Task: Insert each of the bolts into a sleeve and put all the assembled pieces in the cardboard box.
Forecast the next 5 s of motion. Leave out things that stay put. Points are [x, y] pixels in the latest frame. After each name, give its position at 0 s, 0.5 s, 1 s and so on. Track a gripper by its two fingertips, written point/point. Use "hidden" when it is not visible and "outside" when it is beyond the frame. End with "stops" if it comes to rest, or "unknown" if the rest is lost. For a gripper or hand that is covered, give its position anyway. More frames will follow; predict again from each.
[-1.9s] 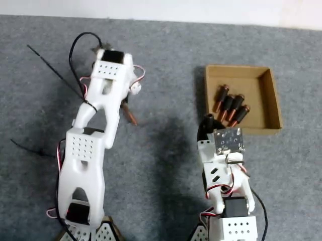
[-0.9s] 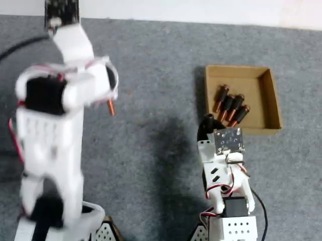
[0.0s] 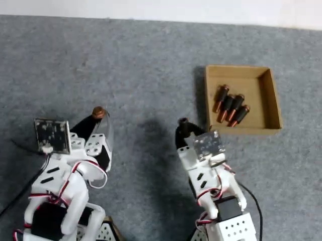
copper bolt: [103, 122] [124, 118] [134, 119] [138, 118] [143, 122] [148, 130] [152, 138] [173, 130] [205, 105] hidden hidden
black sleeve: [184, 127] [164, 134] [157, 137] [156, 138] [155, 139] [154, 139] [152, 139] [173, 130] [205, 104] hidden hidden
left gripper: [95, 116]/[107, 112] [111, 112]/[122, 106] [120, 113]/[131, 106] [125, 112]/[136, 107] [131, 116]/[147, 113] [137, 124]/[161, 125] [143, 133]/[176, 137] [108, 113]/[135, 102] [109, 130]/[119, 130] [106, 151]/[113, 154] [105, 162]/[113, 164]
right gripper: [179, 128]/[189, 124] [158, 136]/[168, 129] [151, 139]/[160, 132] [150, 139]/[160, 132] [150, 140]/[159, 133] [149, 141]/[158, 133] [148, 142]/[157, 134] [167, 128]/[177, 123] [199, 103]/[210, 101] [215, 98]/[225, 96] [212, 103]/[225, 102]

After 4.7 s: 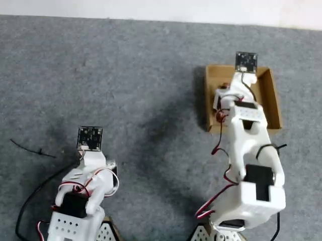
left gripper: [105, 160]/[113, 162] [105, 163]/[113, 165] [105, 165]/[113, 168] stops
right gripper: [217, 100]/[227, 99] [208, 105]/[224, 103] [201, 110]/[221, 108] [198, 119]/[219, 117] [196, 128]/[217, 127] [195, 132]/[217, 131] stops

